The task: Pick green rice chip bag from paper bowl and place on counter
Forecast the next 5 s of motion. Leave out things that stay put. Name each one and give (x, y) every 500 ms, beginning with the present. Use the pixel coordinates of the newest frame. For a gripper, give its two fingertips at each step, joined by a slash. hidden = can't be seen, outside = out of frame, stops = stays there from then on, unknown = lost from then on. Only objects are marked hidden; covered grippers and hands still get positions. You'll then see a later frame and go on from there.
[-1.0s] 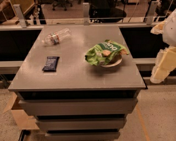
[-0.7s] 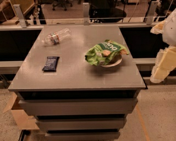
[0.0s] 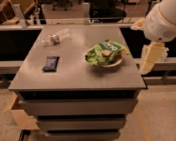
green rice chip bag: (106, 53) (106, 53) (106, 53) (106, 53) (106, 53) (106, 52) (104, 52) (102, 48) (99, 40) (90, 35) (80, 36)
robot gripper with yellow fingers: (143, 73)/(131, 28) (134, 68)/(117, 28) (125, 65)/(104, 29) (118, 65)/(96, 32) (113, 64)/(92, 36) (108, 63)/(91, 40) (104, 60)/(92, 43) (101, 55)/(93, 42) (97, 46)/(89, 33) (88, 42)/(80, 28) (78, 43)/(70, 30)

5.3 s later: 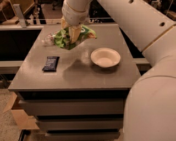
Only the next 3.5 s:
green rice chip bag: (74, 37) (72, 41) (70, 46) (70, 46) (68, 46) (68, 47) stops
robot gripper with yellow fingers: (72, 43)/(64, 31) (69, 47)/(61, 36) (67, 52)/(59, 42) (67, 52)/(59, 42) (65, 51)/(58, 42) (70, 55)/(52, 36) (75, 54)/(52, 29) (78, 52)/(53, 23)

